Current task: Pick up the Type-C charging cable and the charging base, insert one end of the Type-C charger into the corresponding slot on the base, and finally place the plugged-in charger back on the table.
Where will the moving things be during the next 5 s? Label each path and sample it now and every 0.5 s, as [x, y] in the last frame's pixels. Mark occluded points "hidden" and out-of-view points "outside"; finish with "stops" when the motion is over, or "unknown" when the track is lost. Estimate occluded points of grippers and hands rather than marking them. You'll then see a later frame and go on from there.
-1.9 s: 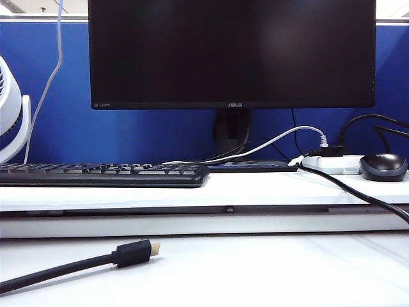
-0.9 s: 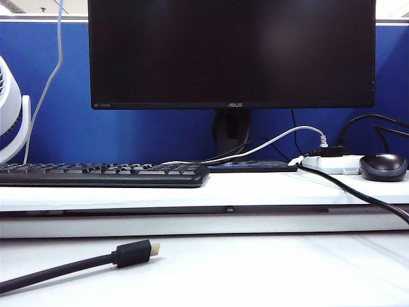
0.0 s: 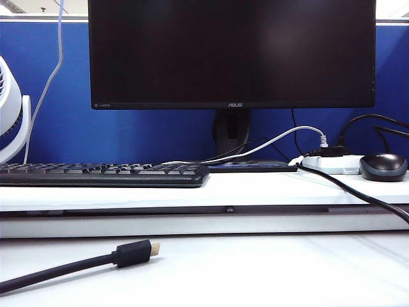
white charging cable: [48, 83] [46, 83] [42, 83] [36, 83] [31, 83] [28, 83] [27, 83] [27, 83] [24, 83] [24, 83] [35, 83]

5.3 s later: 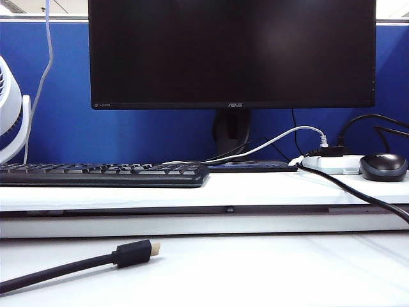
white charging cable: [41, 83] [41, 83] [47, 83] [51, 83] [50, 83] [45, 83] [52, 83] stops

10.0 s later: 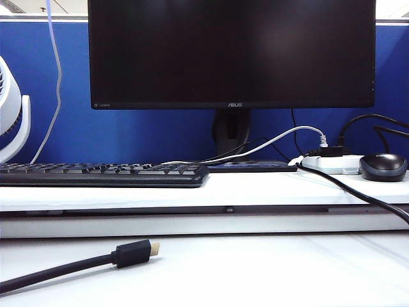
white charging cable: [59, 84] [58, 87] [65, 86] [77, 88] [89, 91] [85, 91] [80, 89] [74, 88] [71, 89] [75, 89] [70, 88]

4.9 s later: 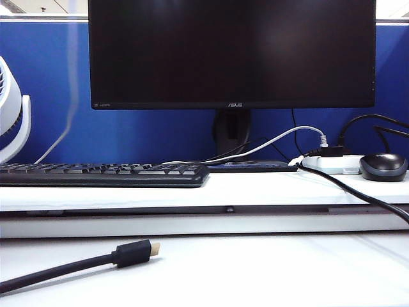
white charging cable: [74, 89] [61, 87] [73, 88] [67, 87] [65, 87] [68, 87] [68, 87] [68, 87] [68, 87] stops

